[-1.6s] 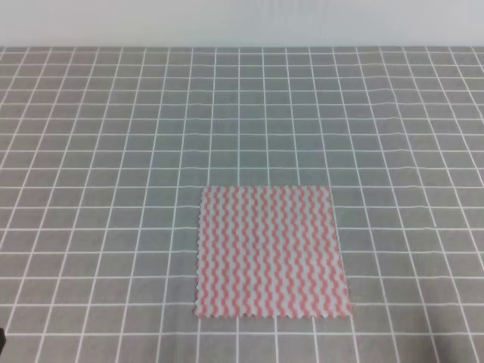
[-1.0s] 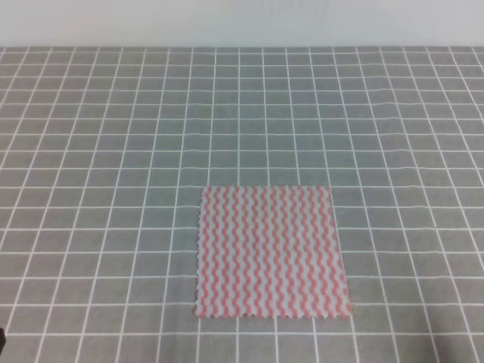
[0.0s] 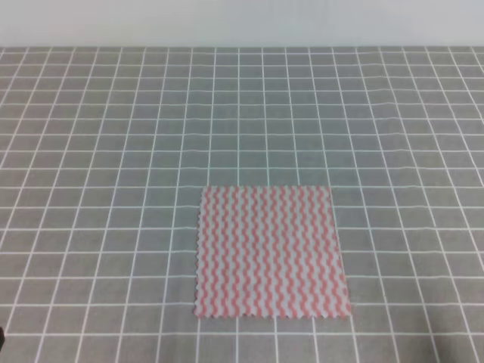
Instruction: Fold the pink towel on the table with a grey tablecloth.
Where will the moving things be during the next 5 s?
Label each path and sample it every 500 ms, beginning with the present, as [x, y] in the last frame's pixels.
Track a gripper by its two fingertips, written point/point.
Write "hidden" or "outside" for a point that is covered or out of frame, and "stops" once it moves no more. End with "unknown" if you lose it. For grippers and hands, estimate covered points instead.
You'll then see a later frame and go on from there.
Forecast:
left gripper: outside outside outside outside outside [66, 255]/[59, 306] [129, 268]/[119, 306] [130, 263]/[123, 302] [132, 258]/[126, 299] stops
right gripper: outside outside outside outside outside outside [454, 277]/[453, 291] [396, 273]/[394, 292] [338, 270]/[335, 293] [331, 277]/[333, 304] [327, 277]/[328, 304]

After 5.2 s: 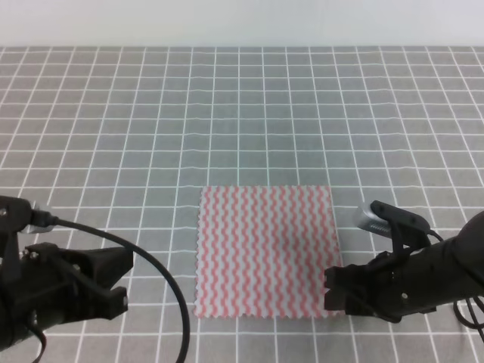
pink zigzag towel: [271, 253] [267, 246] [263, 239] [262, 234] [262, 234] [262, 234] [262, 234] [263, 234] [264, 232] [265, 229] [267, 225]
left gripper: [132, 258]/[126, 301] [153, 261]/[142, 310] [173, 265]/[157, 320] [204, 274]/[190, 334] [207, 268]/[227, 304] [204, 279]/[221, 313] [206, 280]/[221, 309] [211, 282]/[221, 298] [215, 279]/[220, 285] [217, 261]/[220, 268] [219, 244]/[221, 250]
right gripper: [326, 275]/[326, 302] [320, 254]/[323, 278] [315, 232]/[320, 253] [314, 219]/[321, 239] [314, 219]/[321, 239] [313, 220]/[321, 239] [313, 221]/[321, 239] [313, 221]/[321, 239] [314, 219]/[322, 237] [316, 213]/[325, 231] [318, 208]/[327, 225]

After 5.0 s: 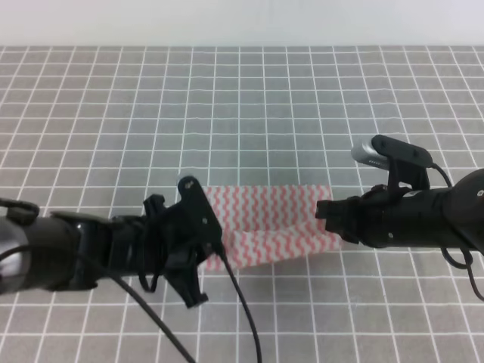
pink zigzag towel: [267, 225] [268, 224] [269, 222] [271, 220] [271, 217] [271, 217] [271, 217] [271, 217] [270, 215] [267, 203] [263, 197]
left gripper: [219, 244]/[221, 250] [218, 234]/[220, 240] [218, 225]/[220, 231] [218, 216]/[219, 222] [216, 206]/[218, 212] [215, 207]/[216, 213] [217, 205]/[218, 211] [219, 208]/[221, 214] [222, 206]/[224, 212] [213, 185]/[215, 191] [209, 170]/[211, 175]
right gripper: [318, 208]/[327, 225] [316, 204]/[326, 222] [315, 200]/[325, 219] [314, 197]/[324, 216] [313, 181]/[322, 201] [308, 183]/[319, 204] [308, 185]/[319, 206] [309, 184]/[320, 205] [307, 181]/[319, 202] [300, 173]/[309, 193] [294, 164]/[302, 183]

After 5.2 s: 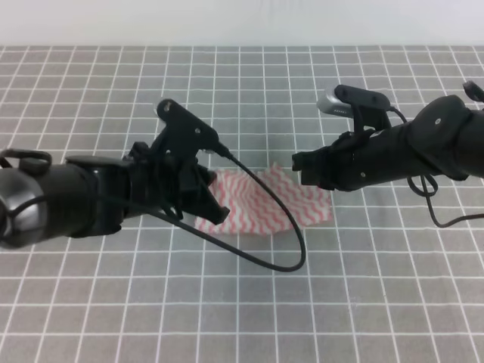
left gripper: [213, 174]/[215, 178] [213, 185]/[214, 189] [213, 185]/[214, 189] [213, 185]/[214, 189] [213, 185]/[214, 189] [213, 185]/[214, 189] [213, 185]/[214, 189] [209, 183]/[210, 188] [208, 183]/[208, 188] [212, 184]/[213, 189] [220, 186]/[221, 190]
right gripper: [293, 160]/[302, 179] [293, 164]/[302, 182] [267, 138]/[269, 157] [258, 146]/[262, 165] [258, 147]/[262, 166] [262, 153]/[274, 169] [263, 152]/[275, 169] [272, 139]/[284, 157] [282, 124]/[295, 147] [296, 128]/[310, 153] [313, 147]/[326, 170]

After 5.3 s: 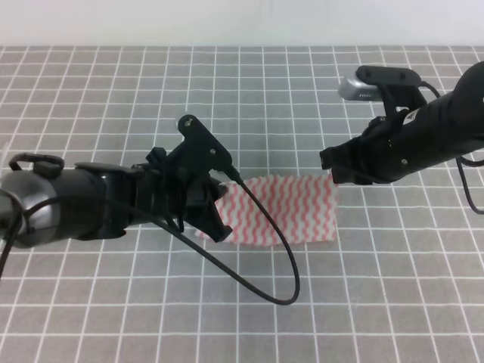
left gripper: [225, 187]/[225, 191] [224, 190]/[225, 194] [224, 193]/[224, 198] [223, 197]/[224, 202] [223, 198]/[224, 203] [223, 198]/[224, 203] [223, 198]/[224, 203] [219, 195]/[223, 202] [216, 193]/[222, 202] [217, 193]/[223, 202] [220, 188]/[223, 217]
right gripper: [321, 157]/[334, 179] [319, 164]/[333, 186] [317, 169]/[332, 190] [315, 174]/[331, 195] [314, 174]/[331, 194] [313, 172]/[330, 192] [312, 168]/[329, 188] [312, 160]/[324, 181] [305, 164]/[317, 186] [298, 178]/[311, 202] [293, 180]/[305, 204]

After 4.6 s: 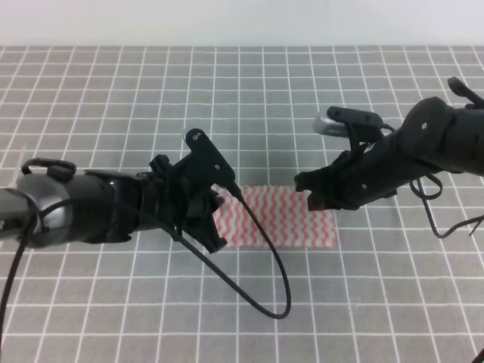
left gripper: [217, 193]/[223, 202] [221, 187]/[223, 222] [220, 145]/[236, 176] [244, 191]/[253, 213] [248, 221]/[256, 239] [247, 216]/[254, 233] [246, 206]/[251, 223] [245, 195]/[249, 212] [235, 198]/[238, 214] [226, 201]/[228, 216] [217, 202]/[219, 218]
right gripper: [296, 181]/[310, 206] [292, 179]/[303, 203] [291, 171]/[301, 196] [279, 185]/[287, 216] [281, 207]/[293, 239] [295, 196]/[308, 228] [310, 177]/[323, 209] [326, 157]/[338, 191] [323, 161]/[333, 194] [320, 165]/[328, 198] [318, 168]/[324, 200]

